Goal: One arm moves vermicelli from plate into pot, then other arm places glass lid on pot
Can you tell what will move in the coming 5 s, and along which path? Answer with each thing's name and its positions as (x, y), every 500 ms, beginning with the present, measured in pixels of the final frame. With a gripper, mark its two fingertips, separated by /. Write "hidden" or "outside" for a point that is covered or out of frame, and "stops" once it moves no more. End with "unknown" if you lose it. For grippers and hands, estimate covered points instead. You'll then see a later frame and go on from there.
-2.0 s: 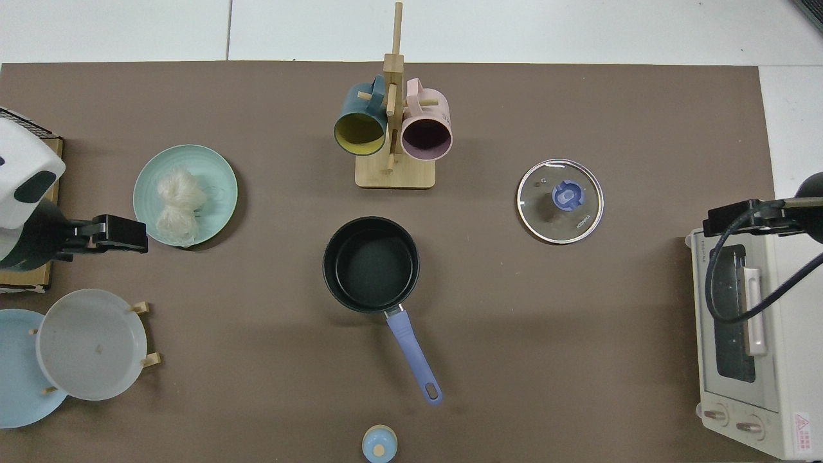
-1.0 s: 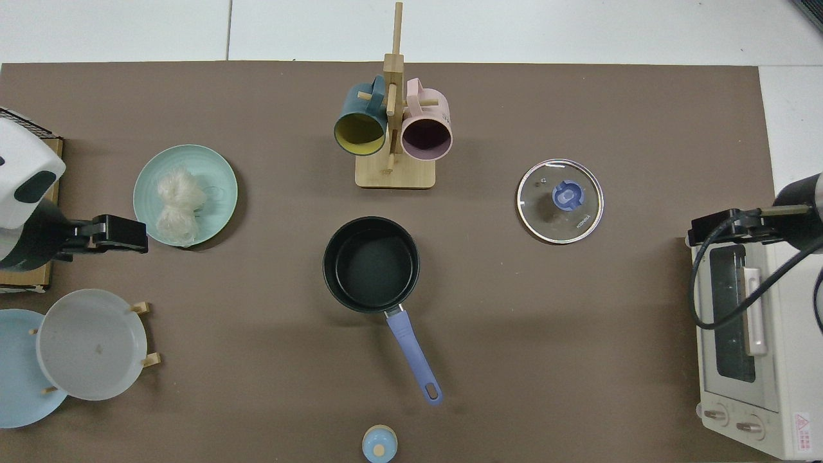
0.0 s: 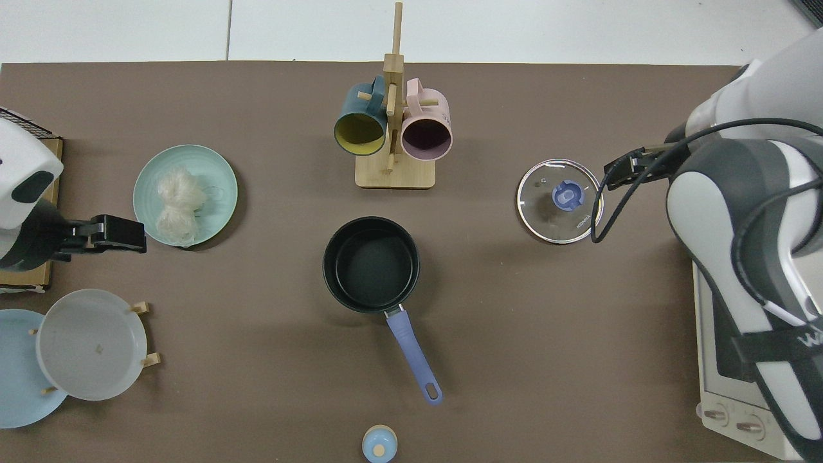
white vermicelli bundle: (179, 206) (179, 206) (179, 206) (179, 206) (175, 203) (173, 197) (233, 223) (287, 244) (349, 273) (373, 283) (373, 278)
glass lid with blue knob: (559, 202) (559, 202) (559, 202) (559, 202) (559, 202) (558, 201) (565, 192) (578, 191) (593, 196) (592, 199) (592, 208)
robot's left gripper: (136, 234)/(67, 242) (138, 184)/(85, 195) (188, 178)/(143, 190) (208, 191)/(164, 201) (200, 201)/(174, 208) (179, 180)/(155, 189) (270, 209)/(244, 219) (350, 246)/(325, 253) (376, 257)/(354, 263) (389, 267)/(368, 272) (391, 257)/(348, 270)
robot's right gripper: (650, 172)/(596, 177) (615, 164)/(567, 167) (589, 179)/(544, 183) (586, 192)/(542, 198) (587, 195)/(544, 201) (571, 201)/(550, 204) (584, 186)/(562, 190) (612, 191)/(587, 196) (611, 193)/(587, 199) (610, 197)/(585, 202) (615, 201)/(590, 206)

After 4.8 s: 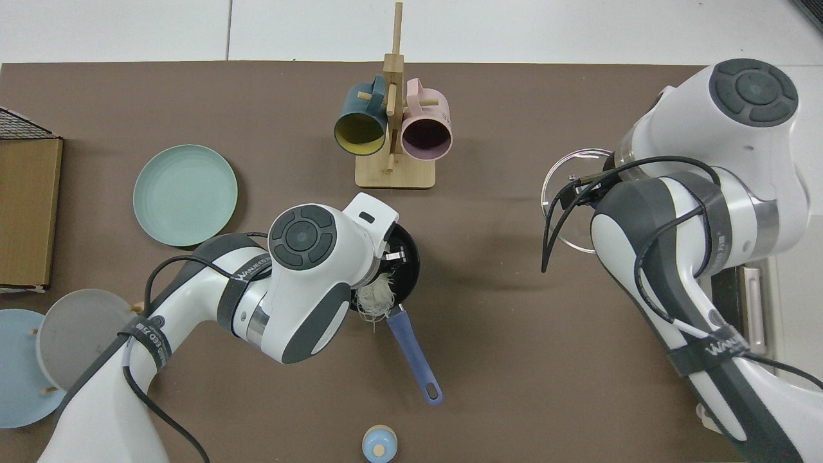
glass lid with blue knob: (592, 201) (592, 218) (507, 255) (459, 275) (405, 271) (368, 266) stops
robot's left gripper: (390, 263)/(359, 271) (364, 234)/(316, 250) (246, 201)/(185, 218) (122, 219)/(54, 232) (154, 229)/(85, 236) (139, 231)/(68, 240) stops
robot's right gripper: (610, 198)/(586, 203) (610, 216)/(585, 221) (517, 256)/(491, 258) (442, 281)/(417, 279) (388, 271)/(364, 268) (385, 264)/(362, 260) (384, 265)/(362, 261) (383, 263)/(360, 260) (382, 263)/(359, 259) (382, 262)/(360, 259) (400, 257)/(351, 248)

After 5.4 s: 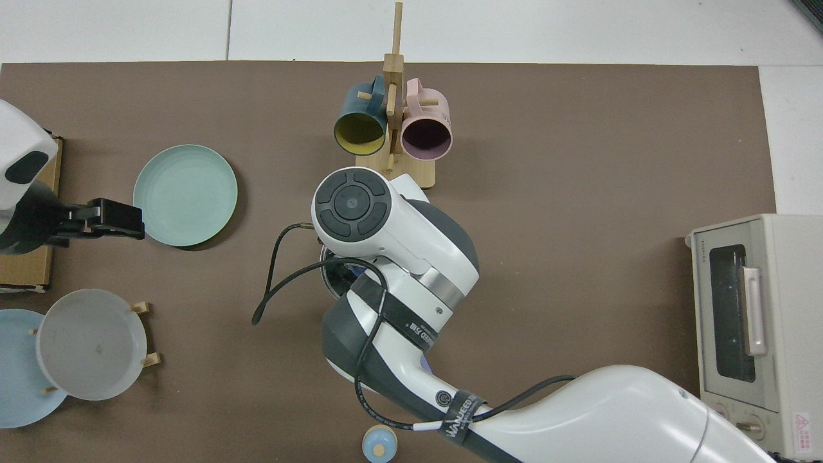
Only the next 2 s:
robot's right gripper: (399, 252)/(347, 242) (452, 210)/(394, 205) (607, 154)/(545, 156) (746, 147)/(676, 149) (817, 196)/(743, 199)

